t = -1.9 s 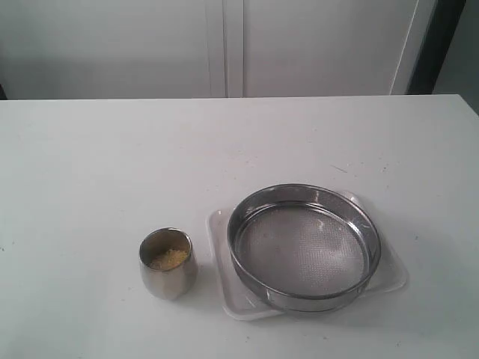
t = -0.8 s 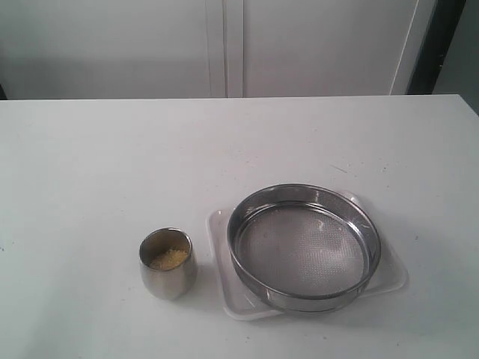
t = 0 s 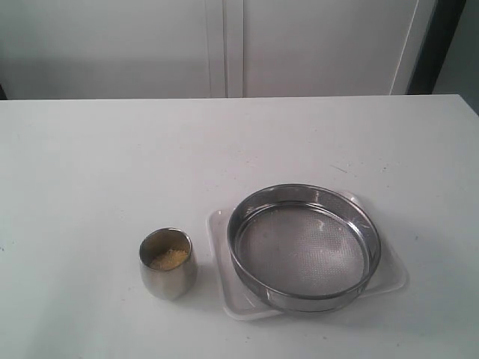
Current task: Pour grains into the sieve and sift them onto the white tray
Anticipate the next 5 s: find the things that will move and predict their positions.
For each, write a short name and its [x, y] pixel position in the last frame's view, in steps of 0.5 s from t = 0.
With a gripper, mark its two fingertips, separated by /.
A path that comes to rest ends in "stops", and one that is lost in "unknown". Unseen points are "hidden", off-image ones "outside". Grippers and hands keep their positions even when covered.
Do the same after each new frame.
robot's left gripper: outside outside outside outside outside [22, 175]/[25, 175] [68, 206]/[71, 206] [122, 244]/[124, 246] [121, 245]/[152, 311] [116, 239]/[153, 303] [105, 240]/[147, 296]

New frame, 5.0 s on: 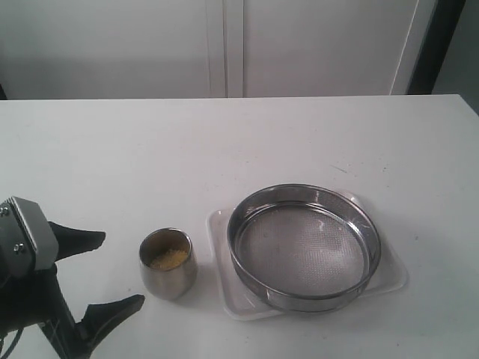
small steel cup: [168, 264] [168, 264] [168, 264] [170, 259] [171, 254] [172, 250] [170, 240] [161, 195] [161, 154] [189, 142] [215, 136]
yellow grains: [169, 262] [169, 262] [169, 262] [171, 257] [172, 253] [173, 250] [173, 249] hidden hidden hidden [216, 134]
robot's left gripper: [105, 240]/[147, 296] [124, 231]/[163, 281] [146, 235]/[181, 282] [172, 235]/[203, 283] [178, 233]/[208, 278] [181, 236]/[205, 273] [179, 235]/[205, 267] [170, 186]/[202, 211] [161, 144]/[199, 163] [193, 128]/[236, 159] [201, 109]/[235, 158]

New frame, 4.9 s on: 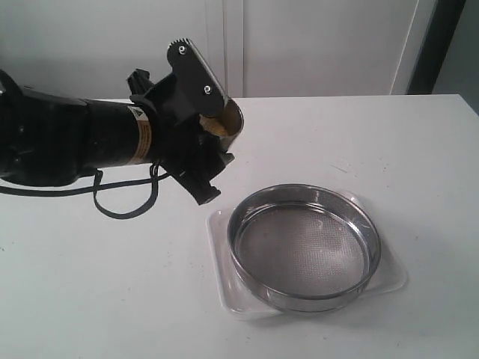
small steel cup: [213, 133] [226, 145] [240, 156] [255, 160] [261, 164] [262, 170] [268, 182] [272, 178] [276, 173] [282, 163] [289, 155]
yellow grains: [213, 131] [227, 145] [238, 156] hidden hidden hidden [276, 200] [270, 253] [274, 254] stops
robot's left gripper: [201, 112]/[238, 158] [203, 116]/[233, 167] [231, 117]/[255, 170] [258, 125]/[270, 182] [262, 134]/[262, 190] [274, 138]/[262, 193] [282, 161]/[257, 209] [293, 154]/[255, 192] [310, 152]/[264, 181] [312, 157]/[262, 176] [328, 135]/[278, 158]

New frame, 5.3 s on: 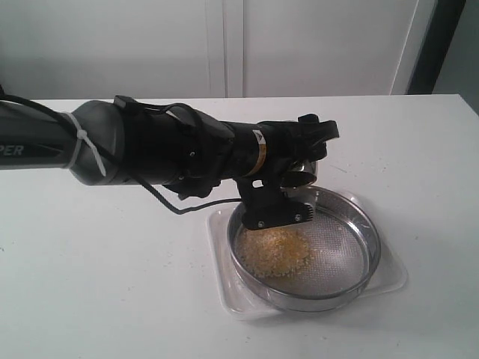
small steel cup: [293, 154] [298, 163] [288, 157] [269, 151] [261, 157] [223, 150] [173, 154] [137, 131] [121, 106] [131, 94] [149, 101]
robot's left gripper: [329, 136]/[279, 160] [333, 145]/[286, 175] [301, 121]/[287, 179] [249, 132]/[270, 187] [238, 147]/[279, 191] [203, 147]/[251, 176] [163, 161]/[213, 187] [142, 151]/[193, 168] [107, 107]/[159, 119] [131, 93]/[179, 103] [136, 95]/[177, 100]

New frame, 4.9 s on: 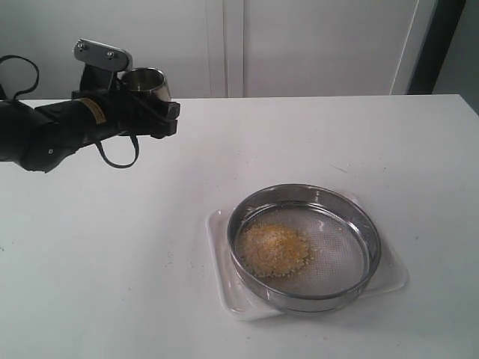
small steel cup: [147, 94] [156, 128] [175, 154] [185, 162] stops
robot's left gripper: [138, 96]/[181, 101] [155, 127]/[190, 138] [176, 147]/[206, 162] [186, 154]/[215, 171] [186, 155]/[215, 173] [182, 150]/[218, 170] [187, 124]/[223, 143] [190, 85]/[209, 93] [199, 81]/[201, 82] stops

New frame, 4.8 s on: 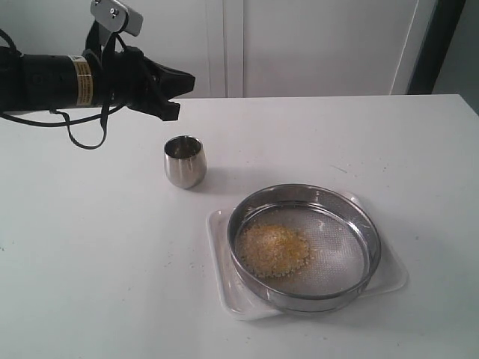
robot's left gripper: [196, 82]/[198, 82] [175, 64]/[177, 64] [111, 79]/[114, 78] [80, 87]/[83, 87] [72, 110]/[75, 111] [14, 124]/[17, 124] outside outside outside stops

